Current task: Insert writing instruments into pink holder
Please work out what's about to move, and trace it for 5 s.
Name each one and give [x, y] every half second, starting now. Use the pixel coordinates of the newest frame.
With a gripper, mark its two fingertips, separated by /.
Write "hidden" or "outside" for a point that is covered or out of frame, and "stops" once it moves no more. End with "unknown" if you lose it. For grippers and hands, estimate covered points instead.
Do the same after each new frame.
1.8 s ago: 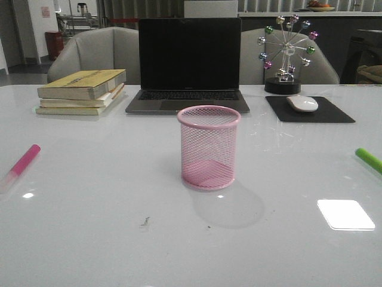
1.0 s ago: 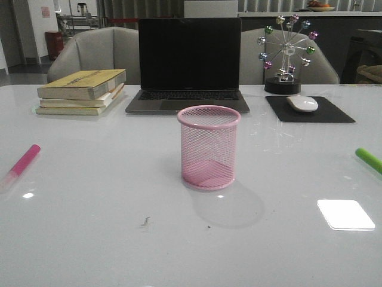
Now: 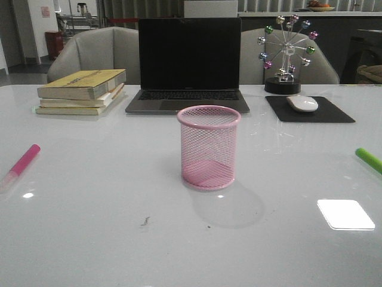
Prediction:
green marker pen: [379, 166] [379, 166] [379, 166] [379, 166] [379, 166] [380, 166] [348, 117] [268, 62] [216, 78] [205, 135] [205, 135]
robot's left gripper: outside outside outside outside/[7, 41] outside/[4, 42] stops
robot's right gripper: outside outside outside outside [367, 162]/outside [372, 166]/outside [344, 100]/[363, 100] outside [208, 55]/[225, 53] [202, 77]/[228, 74] [317, 2]/outside

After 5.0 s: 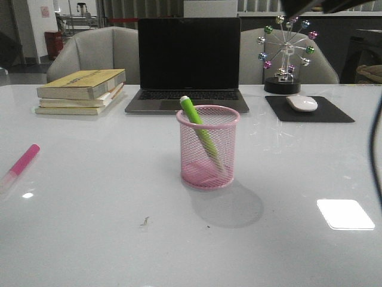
pink marker pen: [19, 167] [19, 167] [19, 167] [19, 167] [19, 167] [19, 167] [15, 167] [16, 143] [69, 69] [159, 43] [195, 68]
robot's left gripper: outside/[4, 43] outside/[4, 43] outside outside [5, 145]/[36, 147] [13, 152]/[44, 150] [21, 156]/[43, 156] [25, 137]/[38, 137] [72, 22]/[85, 21] outside [205, 40]/[218, 40]
robot's right gripper: [312, 1]/outside outside outside stops

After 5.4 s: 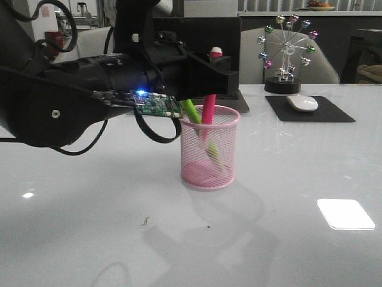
pink marker pen: [210, 96] [217, 133] stops
robot's left gripper: [207, 66]/[223, 66] [192, 33]/[217, 33] outside outside stops

